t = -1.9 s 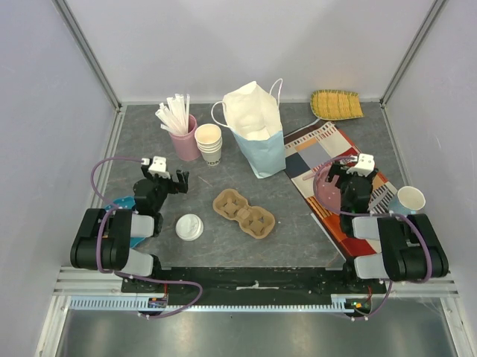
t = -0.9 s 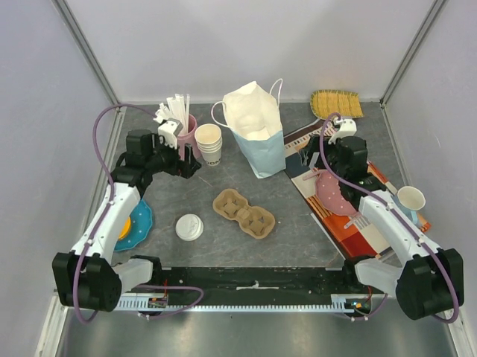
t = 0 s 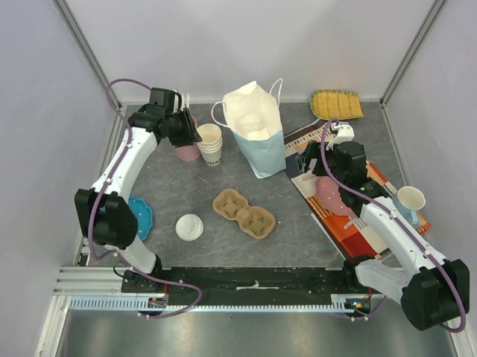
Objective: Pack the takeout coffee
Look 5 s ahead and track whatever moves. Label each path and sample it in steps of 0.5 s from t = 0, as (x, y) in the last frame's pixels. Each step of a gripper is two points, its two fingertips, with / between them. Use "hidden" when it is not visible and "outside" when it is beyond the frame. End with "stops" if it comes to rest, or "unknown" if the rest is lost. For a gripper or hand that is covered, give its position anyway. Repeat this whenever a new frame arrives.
white paper coffee cup: (209, 139) (209, 138) (210, 140) (209, 135) (208, 127) (201, 121) (186, 126) (205, 192) (225, 231) (229, 232) (229, 232)
robot's left gripper: (195, 142)/(201, 140) (198, 140)/(203, 137) (198, 141)/(200, 140) (198, 140)/(198, 140) (198, 128)/(198, 128) (191, 117)/(191, 117) (167, 121)/(167, 121) (206, 202)/(206, 202) (222, 212)/(222, 212) (223, 217)/(226, 221) (213, 179)/(221, 196)
robot's right gripper: (297, 157)/(319, 157) (297, 161)/(318, 161) (296, 162)/(317, 162) (295, 164)/(316, 164) (293, 163)/(314, 163) (293, 160)/(314, 159) (294, 156)/(315, 155) (284, 157)/(304, 154) (285, 159)/(306, 156) (285, 162)/(306, 160) (282, 165)/(303, 161)

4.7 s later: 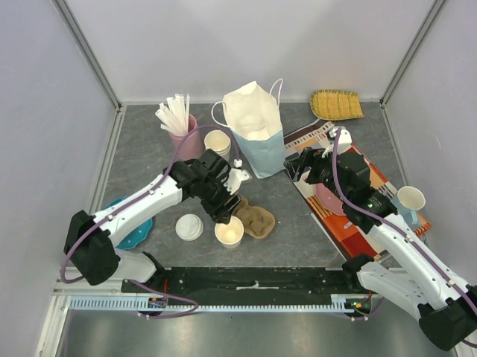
white plastic lid: (189, 227) (189, 227) (189, 227) (189, 227) (189, 228) (188, 230) (189, 232) (193, 224) (193, 213) (205, 211) (219, 222)
white plastic lid: (190, 228) (190, 228) (190, 228) (190, 228) (190, 229) (190, 230) (191, 232) (196, 226) (199, 221) stops
robot's left gripper: (220, 209)/(229, 221) (187, 167)/(192, 182) (196, 194)/(190, 206) (195, 214)/(188, 222) (196, 217)/(191, 223) (197, 219)/(194, 222) (195, 222)/(195, 222) (196, 215)/(196, 215) (197, 203)/(197, 203) (202, 194)/(202, 194) (216, 209)/(216, 209)
robot's right gripper: (285, 162)/(306, 160) (276, 170)/(296, 162) (270, 178)/(288, 167) (269, 179)/(287, 169) (269, 178)/(287, 169) (269, 179)/(288, 169) (270, 179)/(288, 169) (270, 179)/(288, 169) (269, 179)/(288, 170) (267, 177)/(285, 169) (266, 179)/(284, 173)

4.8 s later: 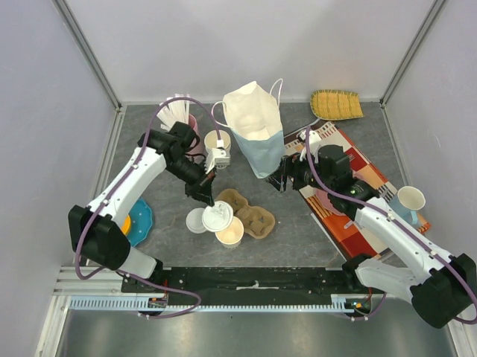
white plastic lid: (217, 216) (224, 234) (226, 232) stops
robot's left gripper: (214, 204)/(214, 204) (220, 222)/(220, 222) (227, 218)/(227, 218) (226, 217)/(226, 217) (226, 219)/(226, 219) (225, 219)/(225, 219) (226, 218)/(226, 218) (225, 219)/(225, 219) (225, 218)/(225, 218) (224, 217)/(225, 218) (221, 214)/(224, 217)
robot's right gripper: (266, 179)/(284, 172) (266, 179)/(284, 173) (264, 180)/(282, 174) (264, 181)/(282, 175) (263, 181)/(281, 175) (262, 182)/(281, 176) (262, 183)/(280, 176) (252, 193)/(270, 184) (239, 215)/(254, 201) (235, 227)/(246, 214) (233, 227)/(244, 215)

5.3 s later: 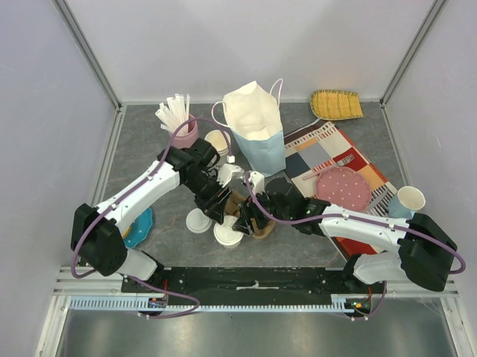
robot's left gripper: (218, 216)/(223, 223) (216, 223)/(220, 228) (217, 222)/(221, 226) (217, 220)/(221, 225) (216, 226)/(221, 231) (220, 211)/(224, 217) (219, 216)/(223, 221) (222, 205)/(226, 211) (217, 204)/(221, 210) (200, 188)/(206, 192) (195, 186)/(202, 190)
robot's right gripper: (233, 228)/(243, 216) (233, 227)/(242, 217) (233, 227)/(243, 215) (229, 228)/(241, 213) (232, 231)/(242, 218) (226, 222)/(238, 208) (231, 226)/(241, 215) (227, 219)/(237, 207) (229, 223)/(241, 210) (220, 213)/(228, 200) (221, 235)/(221, 235)

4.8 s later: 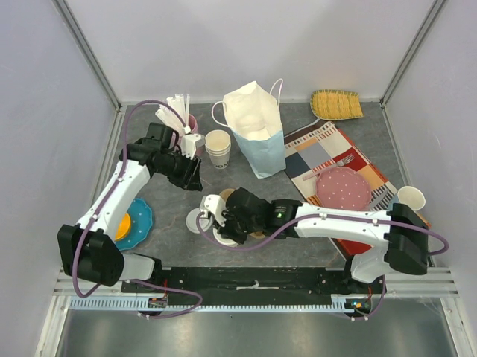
light blue paper bag: (256, 130) (256, 130) (256, 130) (256, 130) (256, 130) (256, 130) (261, 131) (273, 141) (287, 159) (287, 165) (283, 165)
robot's left gripper: (195, 185)/(202, 188) (195, 186)/(202, 190) (195, 187)/(202, 191) (197, 187)/(203, 191) (200, 173)/(206, 177) (201, 169)/(207, 173) (201, 161)/(207, 165) (213, 151)/(218, 156) (228, 144)/(229, 155) (238, 145)/(237, 158) (238, 144)/(236, 157)
robot's right gripper: (222, 235)/(222, 235) (219, 232)/(219, 232) (222, 231)/(222, 231) (221, 201)/(231, 185) (273, 133)/(298, 131) (273, 122)/(295, 123) (287, 120)/(291, 120) (304, 131)/(304, 131) (317, 160)/(317, 160) (314, 165)/(314, 165) (307, 158)/(310, 157)

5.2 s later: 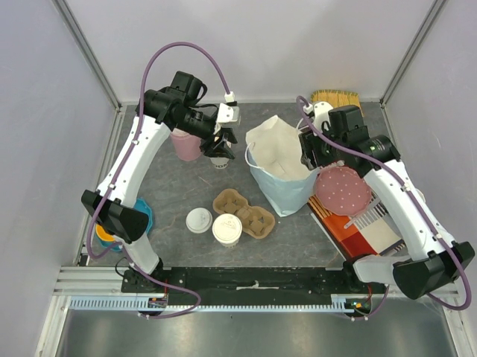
white paper coffee cup: (227, 231) (227, 231) (227, 231) (227, 231) (227, 231) (227, 231) (225, 232) (223, 232) (221, 237) (217, 257) (214, 264)
white plastic lid: (227, 228) (227, 228) (227, 228) (227, 228) (227, 228) (227, 228) (224, 229) (222, 230) (219, 236) (210, 262) (205, 276)
brown cardboard cup carrier: (244, 213) (244, 213) (244, 213) (244, 213) (244, 213) (244, 213) (241, 215) (240, 216) (247, 219) (248, 224) (246, 210)
robot's left gripper: (238, 144)/(236, 157) (237, 141)/(236, 154) (227, 136)/(232, 147) (222, 140)/(228, 150) (220, 145)/(226, 155) (220, 145)/(226, 155) (220, 145)/(226, 155) (220, 146)/(226, 156) (220, 146)/(226, 156) (223, 144)/(229, 154) (223, 154)/(229, 163)
robot's right gripper: (302, 160)/(317, 153) (305, 133)/(328, 121) (254, 204)/(263, 186) (251, 237)/(260, 220) (253, 218)/(264, 206) (255, 215)/(266, 204) (255, 217)/(260, 212) (256, 212)/(256, 212) (264, 214)/(264, 213) (266, 219)/(266, 218) (267, 207)/(267, 207)

